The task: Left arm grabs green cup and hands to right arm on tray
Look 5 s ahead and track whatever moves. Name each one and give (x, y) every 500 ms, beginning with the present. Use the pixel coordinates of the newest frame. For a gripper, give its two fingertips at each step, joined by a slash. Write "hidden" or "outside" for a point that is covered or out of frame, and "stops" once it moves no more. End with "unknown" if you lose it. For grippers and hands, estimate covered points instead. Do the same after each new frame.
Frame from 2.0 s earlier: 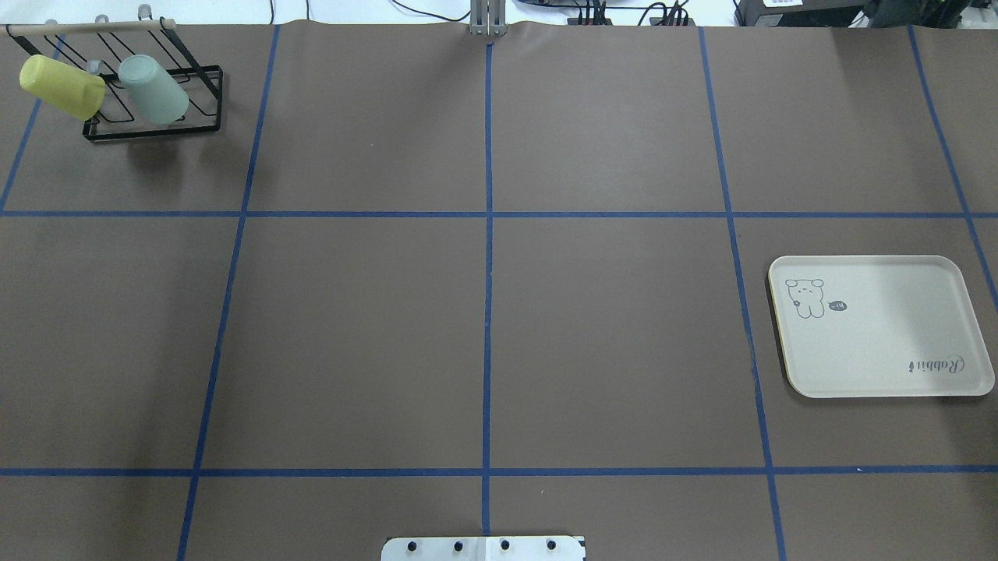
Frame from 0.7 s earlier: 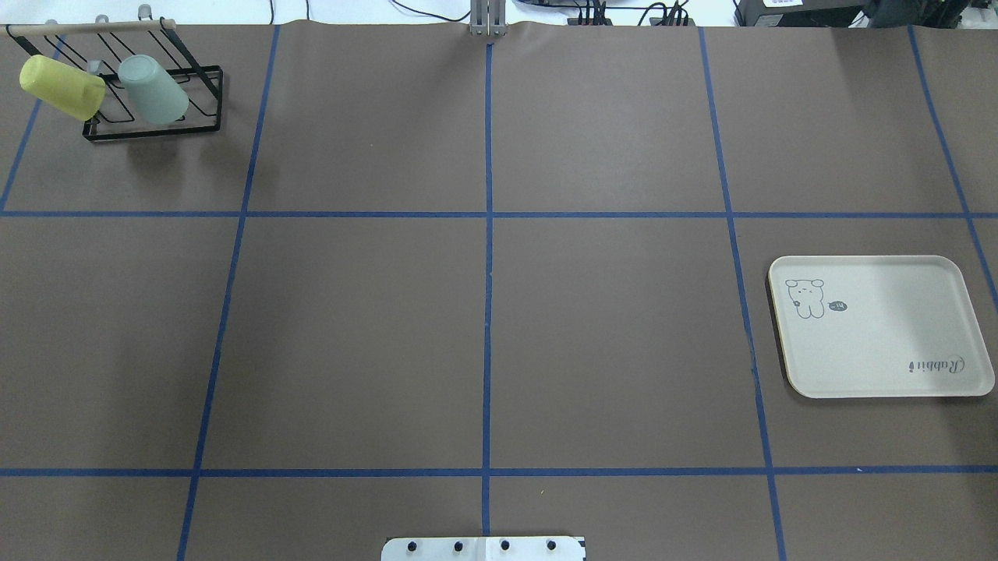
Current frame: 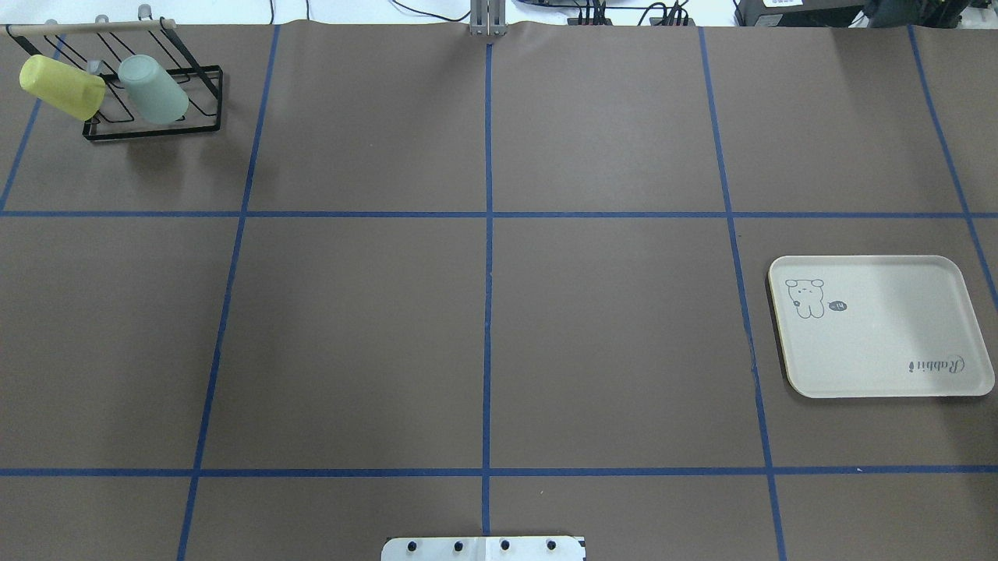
robot's left gripper: outside outside/(32, 50) (52, 33)/(110, 49) (100, 53)/(155, 67) (116, 60)/(169, 74) (123, 70)/(175, 83) (123, 70)/(176, 84) (118, 65)/(172, 79) (119, 64)/(171, 78) (130, 65)/(167, 75) (130, 46)/(168, 57)

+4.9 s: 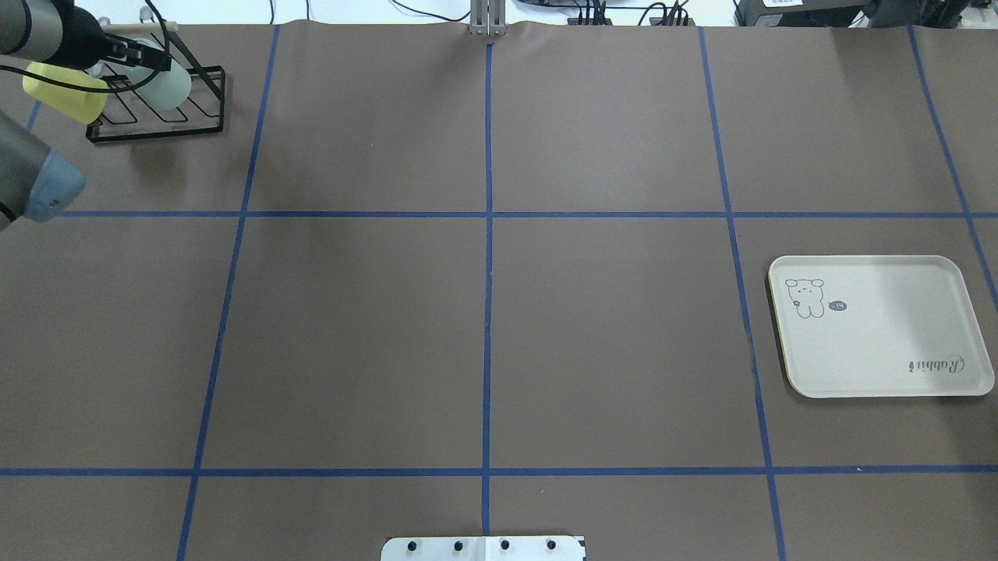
pale green cup: (157, 75) (142, 47) (143, 21) (183, 6) (263, 12) (343, 34) (417, 50) (438, 29) (459, 7) (462, 3) (460, 13)
robot's left gripper: (131, 50)/(168, 61) (110, 20)/(149, 32) outside/(136, 1) outside outside (320, 14)/outside (396, 47)/(408, 12) (424, 19)/outside outside outside outside
robot's right gripper: outside outside outside outside outside (969, 118)/outside (883, 49)/(917, 69) (793, 8)/(830, 54) (731, 19)/(772, 69) outside/(737, 12) outside

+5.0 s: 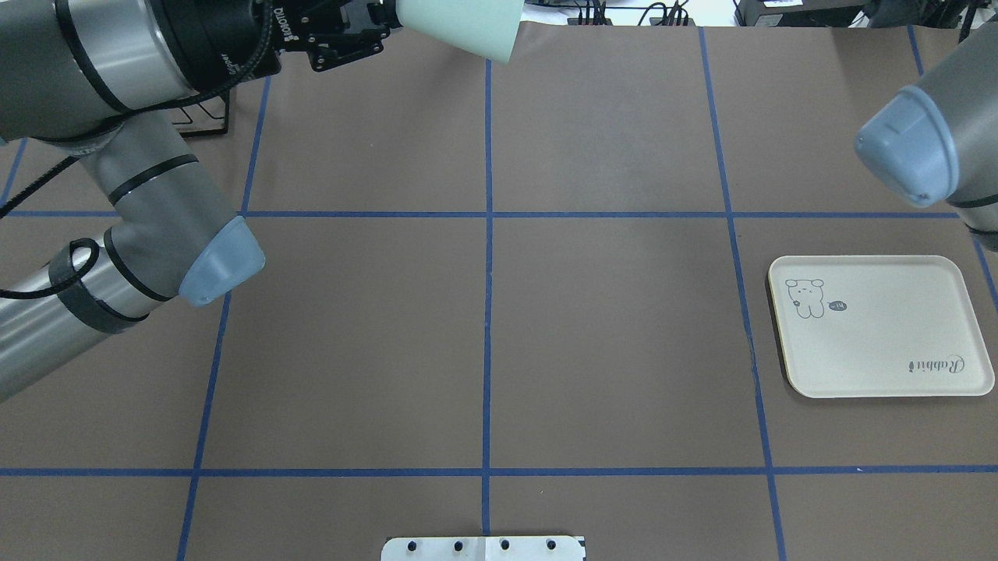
pale green cup: (460, 14) (462, 11) (473, 9) (483, 16) (492, 25) (512, 35) (532, 43) (535, 46) stops
robot's left gripper: (436, 1)/outside (439, 3)/outside (457, 2)/outside (464, 12)/outside (470, 20)/outside (491, 33)/outside (506, 42)/outside stops
robot's right gripper: outside outside outside outside outside/(588, 17) outside/(579, 29) outside/(568, 27) outside/(555, 4) stops

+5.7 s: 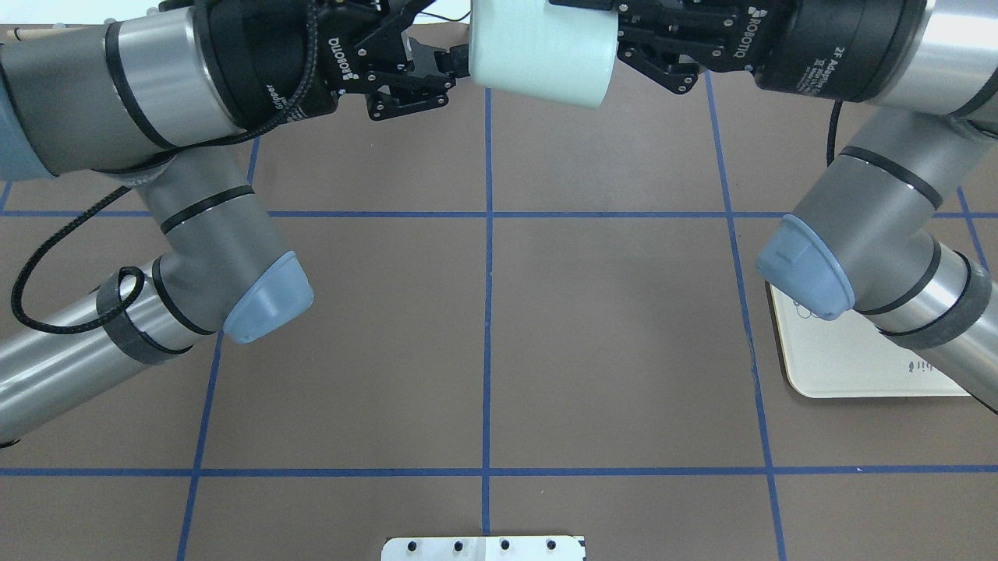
pale green cup: (543, 47) (556, 35) (592, 41) (653, 57) (751, 101) (851, 147) (926, 181) (951, 204) (944, 219) (927, 231) (910, 245)
robot's left gripper: (509, 46)/outside (504, 51)/outside (500, 51)/outside (484, 60)/outside (438, 98)/(475, 61) (339, 116)/(388, 104) (153, 134)/(202, 147) outside/(42, 181) outside outside outside
robot's right gripper: outside outside outside (643, 20)/(645, 24) (741, 56)/(743, 58) (842, 134)/(844, 135) (898, 180)/(901, 180) (924, 210)/(927, 210) (926, 217)/(929, 216) (911, 226)/(914, 226) (880, 249)/(883, 248)

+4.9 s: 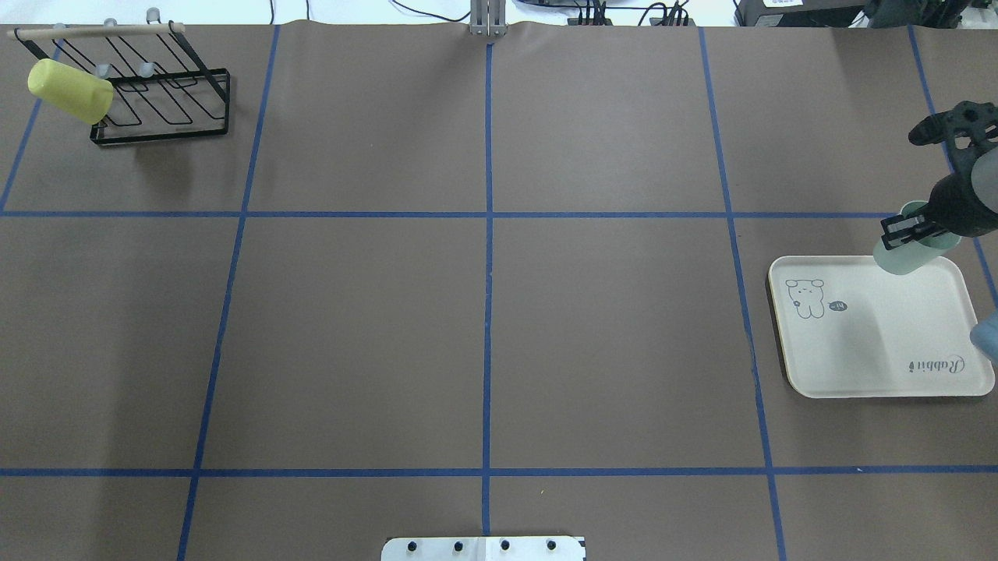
pale green cup: (914, 240) (894, 266) (878, 285) stops
robot's right gripper: (886, 243)/(889, 242) (864, 270)/(867, 269) (860, 278)/(867, 277) (834, 273)/(879, 265) (899, 250)/(958, 233) outside outside outside stops

